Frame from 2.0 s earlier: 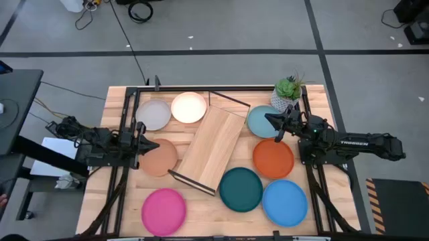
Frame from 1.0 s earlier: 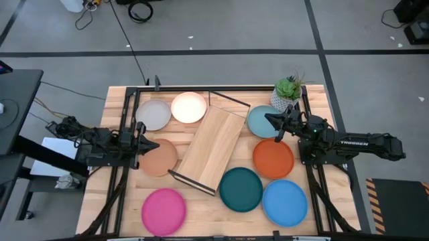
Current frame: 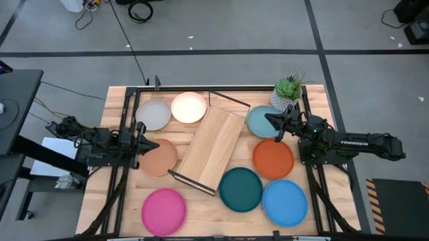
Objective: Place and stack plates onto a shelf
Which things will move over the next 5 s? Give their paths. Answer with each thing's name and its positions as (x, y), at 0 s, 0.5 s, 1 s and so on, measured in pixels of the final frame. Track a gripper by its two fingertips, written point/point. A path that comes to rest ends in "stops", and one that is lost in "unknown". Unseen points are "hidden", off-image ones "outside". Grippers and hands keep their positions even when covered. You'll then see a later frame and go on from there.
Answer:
robot's right gripper: (264, 115)/(265, 114) (264, 115)/(265, 114) (269, 110)/(269, 109) (257, 122)/(257, 121) (258, 129)/(259, 127) (259, 139)/(260, 134) (256, 156)/(256, 151) (263, 173)/(264, 164) (267, 176)/(269, 168) (266, 180)/(268, 172) (264, 180)/(266, 172)

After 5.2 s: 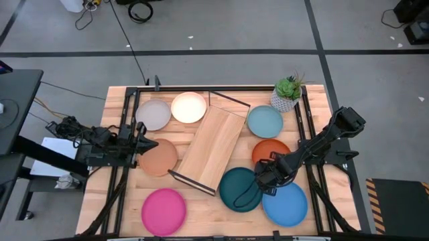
orange plate: (273, 159) (272, 156) (271, 154) (263, 151) (243, 146) (227, 135) (223, 125) stops
robot's right gripper: (267, 179)/(269, 172) (268, 177)/(268, 173) (269, 173)/(269, 173) (266, 171)/(266, 171) (247, 163)/(247, 163) (233, 153)/(233, 153) (232, 143)/(231, 142) (234, 144)/(233, 139) (249, 149)/(249, 143) (256, 172)/(255, 167) (252, 206)/(249, 200)

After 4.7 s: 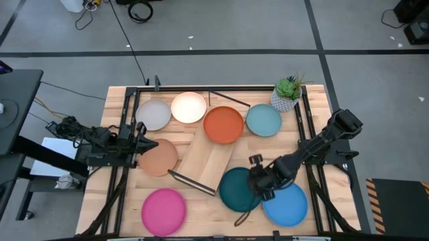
dark teal plate: (241, 189) (241, 189) (240, 189) (245, 183) (249, 176) (235, 170) (214, 168) (206, 166) (202, 164) stops
robot's left gripper: (158, 144)/(158, 144) (157, 143)/(157, 143) (157, 143)/(157, 143) (157, 141)/(157, 142) (157, 141)/(157, 141) (157, 135)/(157, 135) (157, 129)/(157, 130) stops
robot's right gripper: (253, 184)/(251, 178) (254, 212)/(251, 207) (253, 211)/(250, 206) (254, 202)/(254, 202) (265, 193)/(265, 192) (251, 185)/(251, 185) (232, 181)/(231, 181) (223, 179)/(223, 178) (223, 175)/(220, 172) (240, 161)/(238, 155) (255, 137)/(256, 131)

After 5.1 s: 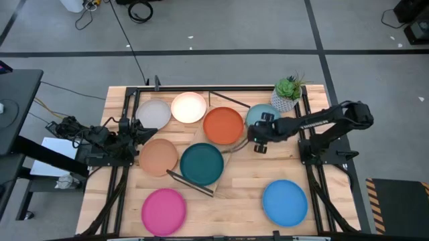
dark teal plate: (202, 164) (202, 164) (202, 164) (202, 162) (204, 151) (206, 140) (209, 130) (216, 127) (222, 123) stops
robot's left gripper: (157, 130)/(157, 130) (157, 130)/(157, 130) (157, 130)/(157, 130) (157, 129)/(157, 129) (157, 128)/(157, 128) (157, 128)/(157, 128) (157, 128)/(157, 128) (158, 129)/(158, 129) (160, 127)/(160, 127) (163, 121)/(164, 122) (167, 120)/(169, 121)
robot's right gripper: (257, 135)/(258, 128) (256, 134)/(258, 128) (240, 158)/(239, 151) (226, 173)/(221, 168) (220, 169)/(218, 167) (218, 165)/(217, 165) (227, 142)/(226, 141) (232, 137)/(231, 135) (232, 137)/(231, 132) (228, 135)/(227, 130) (228, 149)/(227, 144)

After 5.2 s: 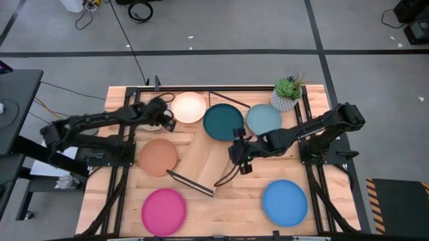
gray plate: (153, 114) (153, 116) (153, 117) (158, 121) (173, 131) (192, 143) (200, 146) (208, 148) (210, 147) (213, 146) (213, 152)
robot's left gripper: (167, 118)/(171, 120) (165, 120)/(171, 123) (165, 124)/(168, 126) (168, 131)/(169, 132) (178, 156)/(178, 157) (176, 155)/(175, 156) (184, 153)/(183, 153) (188, 156)/(187, 156) (190, 157)/(190, 157) (194, 156)/(191, 159) (192, 150)/(189, 157)
robot's right gripper: (230, 155)/(229, 150) (231, 168)/(230, 162) (233, 176)/(232, 171) (235, 176)/(234, 170) (239, 174)/(238, 168) (239, 169)/(238, 164) (236, 166)/(235, 160) (225, 159)/(224, 153) (217, 156)/(217, 154) (218, 154)/(218, 153) (219, 162)/(219, 160)

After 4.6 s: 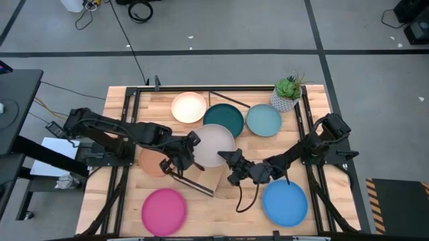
gray plate: (213, 145) (213, 154) (214, 162) (212, 162) (209, 159) stops
cream white plate: (188, 107) (188, 107) (188, 107) (188, 107) (188, 107) (188, 107) (185, 109) (185, 114) (185, 116) (185, 116) (182, 115)
robot's left gripper: (194, 156)/(190, 160) (194, 148)/(191, 156) (193, 144)/(192, 152) (179, 125)/(181, 131) (173, 116)/(174, 121) (176, 117)/(176, 122) (179, 114)/(178, 119) (178, 114)/(178, 120) (172, 124)/(170, 129) (172, 124)/(169, 128) (170, 128)/(170, 128)
robot's right gripper: (218, 154)/(218, 152) (220, 165)/(219, 163) (219, 173)/(218, 171) (220, 175)/(217, 170) (220, 177)/(216, 171) (225, 179)/(222, 173) (229, 184)/(227, 178) stops

